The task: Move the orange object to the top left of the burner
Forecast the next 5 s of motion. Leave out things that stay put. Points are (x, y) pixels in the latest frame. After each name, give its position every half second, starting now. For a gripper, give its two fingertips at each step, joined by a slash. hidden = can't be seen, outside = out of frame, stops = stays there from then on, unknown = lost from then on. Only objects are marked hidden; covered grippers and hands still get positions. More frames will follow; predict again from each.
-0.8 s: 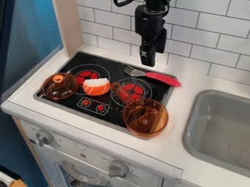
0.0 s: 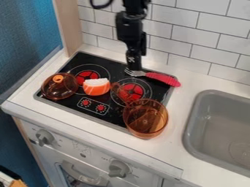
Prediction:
orange and white toy sushi: (96, 87) (96, 87) (96, 87) (96, 86) (96, 86) (95, 82) (88, 59) (86, 52) (87, 54) (89, 56) (89, 56)
black robot gripper: (134, 71)/(137, 66) (106, 74)/(110, 63) (94, 82)/(99, 70) (94, 90)/(98, 77) (93, 93)/(97, 80) (92, 89)/(95, 77) (85, 66)/(89, 55) (84, 58)/(87, 47) (86, 61)/(89, 50) (88, 64)/(91, 51) (88, 63)/(92, 50)

